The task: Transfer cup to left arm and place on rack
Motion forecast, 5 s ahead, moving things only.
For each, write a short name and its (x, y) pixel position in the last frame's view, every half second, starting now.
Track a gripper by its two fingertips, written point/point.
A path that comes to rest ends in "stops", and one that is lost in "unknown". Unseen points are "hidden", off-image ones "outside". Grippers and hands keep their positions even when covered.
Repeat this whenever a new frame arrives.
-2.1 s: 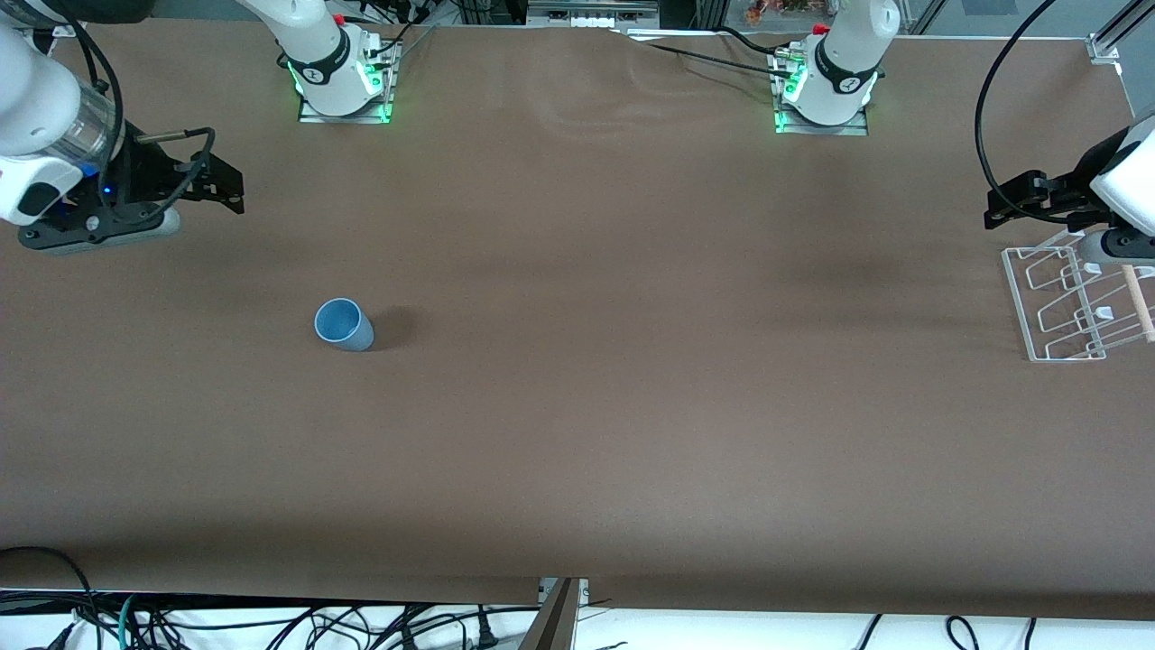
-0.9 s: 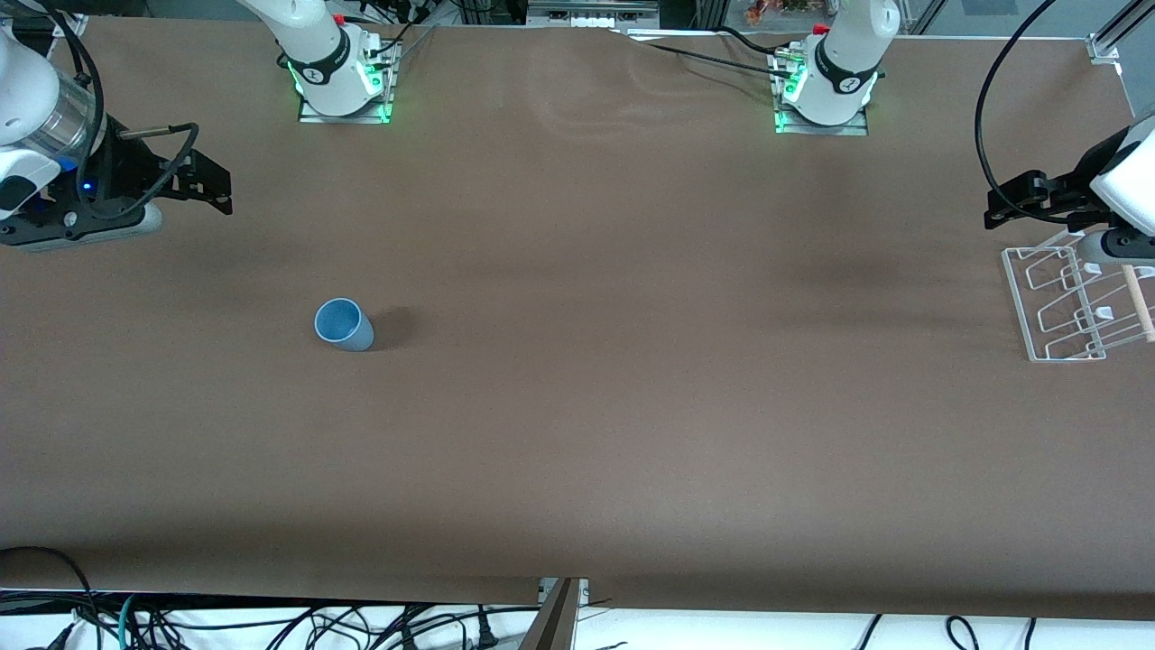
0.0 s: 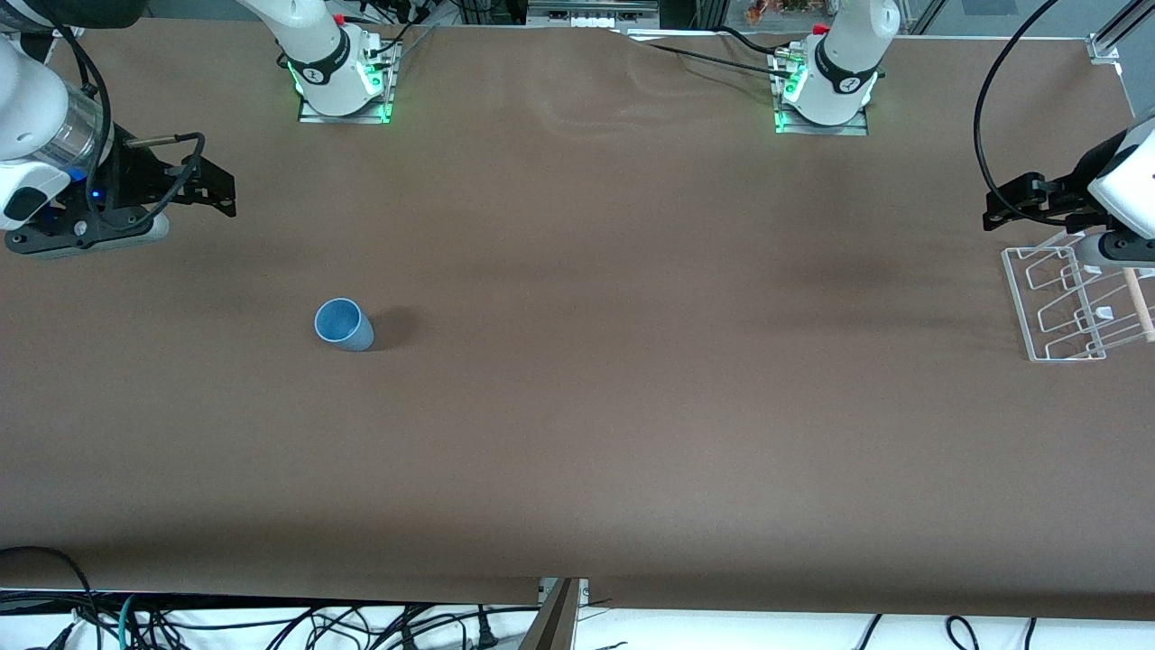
robot's left gripper: (988, 222)/(1064, 224) (988, 222)/(1064, 224) (988, 222)/(1064, 225) (984, 223)/(1060, 226) (982, 225)/(1058, 228) (973, 224)/(1046, 229) (941, 221)/(1011, 229) (930, 219)/(994, 240) (929, 223)/(989, 251) (917, 223)/(972, 257) (908, 225)/(957, 263)
robot's right gripper: (158, 223)/(230, 211) (163, 230)/(234, 218) (219, 281)/(280, 270) (267, 319)/(320, 309) (286, 335)/(335, 326) (296, 334)/(339, 326) (311, 333)/(332, 329) (315, 332)/(329, 330) stops

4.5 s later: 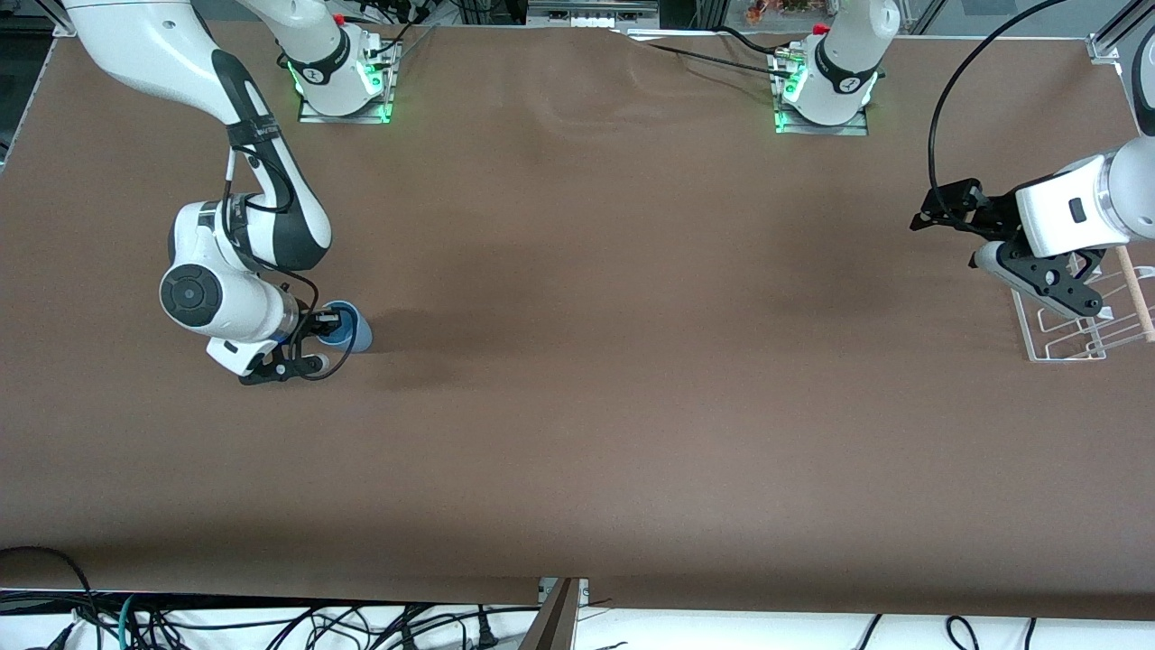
blue cup: (345, 325) (353, 318) (365, 309) (427, 290) (500, 281) (551, 301) (576, 316) (599, 329) stops
robot's left gripper: (916, 224)/(971, 258) (908, 225)/(957, 264) (918, 237)/(951, 290) (899, 234)/(914, 297) (825, 244)/(829, 307) (759, 256)/(760, 317) (699, 266)/(704, 328) (653, 278)/(663, 340) (627, 292)/(642, 355) (614, 294)/(628, 356) (608, 311)/(619, 355)
robot's right gripper: (321, 331)/(324, 331) (321, 325)/(324, 325) (338, 313)/(341, 313) (401, 287)/(404, 288) (482, 265)/(484, 267) (537, 280)/(538, 282) (582, 293)/(583, 296) (589, 300)/(590, 304) stops

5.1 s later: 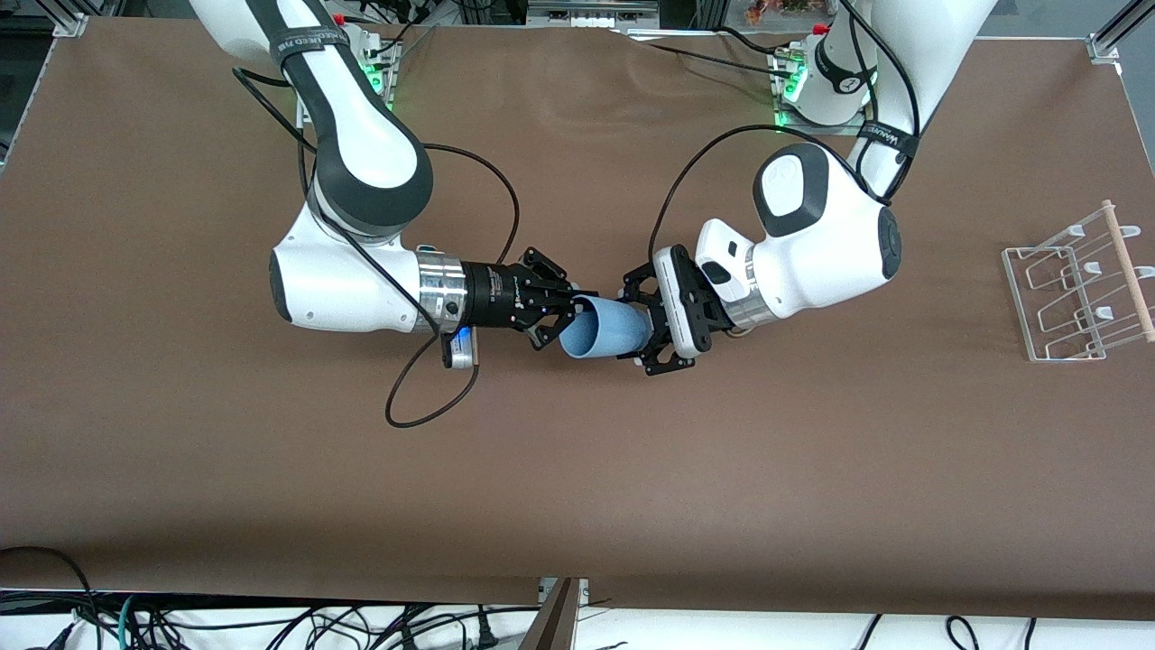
blue cup: (605, 329) (635, 332) (673, 336) (806, 336) (962, 313) (1036, 282) hidden hidden hidden (1137, 227) (1117, 233)
robot's left gripper: (608, 311)/(619, 355) (611, 312)/(622, 357) (676, 315)/(686, 361) (815, 313)/(826, 357) (981, 288)/(994, 329) (1114, 235)/(1130, 276) outside outside outside (1151, 204)/outside (1127, 214)/(1135, 251)
robot's right gripper: (595, 299)/(596, 302) (584, 296)/(589, 324) (526, 300)/(532, 366) (473, 302)/(489, 360) (432, 296)/(468, 335) (356, 315)/(409, 330) (299, 342)/(357, 342) (279, 344)/(339, 340) (227, 315)/(295, 311) (216, 307)/(284, 310) (204, 292)/(275, 295)

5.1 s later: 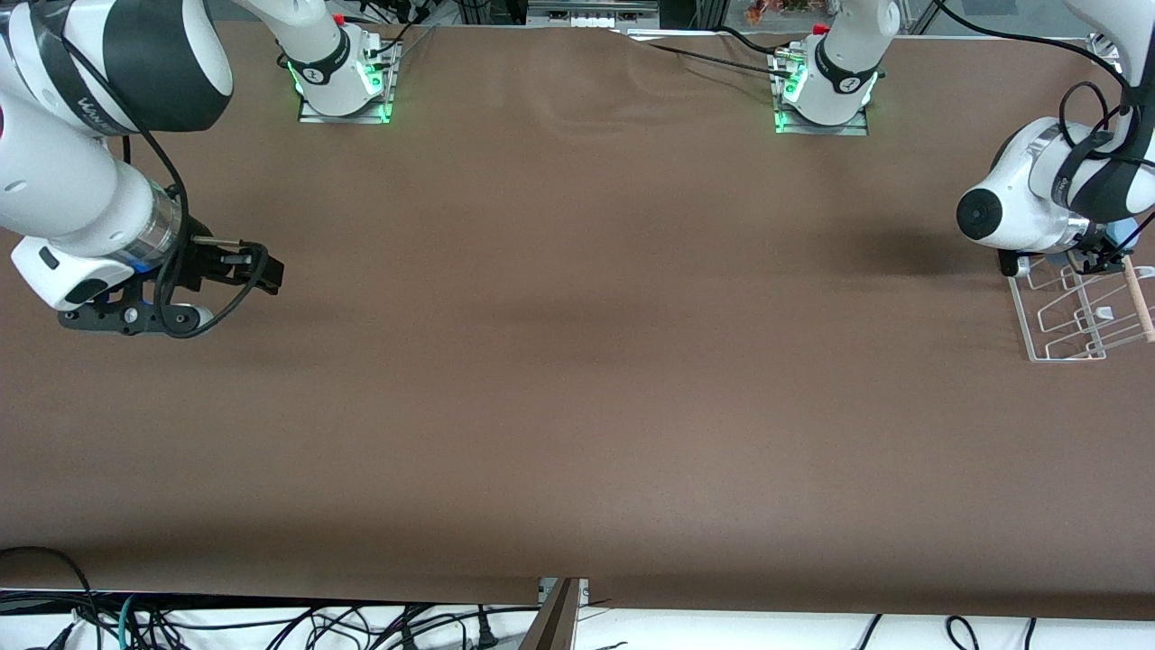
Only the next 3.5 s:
blue cup: (1108, 235) (1054, 251) stops
robot's left gripper: (1125, 215)/(1133, 252) (1133, 205)/(1149, 256) (1128, 193)/outside (1109, 195)/outside (1067, 208)/(1144, 235) (1007, 215)/(1082, 234) (972, 215)/(1042, 214) (965, 215)/(1036, 214)
robot's right gripper: (202, 285)/(272, 288) (206, 273)/(274, 275) (180, 271)/(249, 275) (160, 272)/(229, 278) (161, 273)/(228, 280) (159, 273)/(224, 280) (154, 275)/(220, 281) (149, 277)/(215, 282)

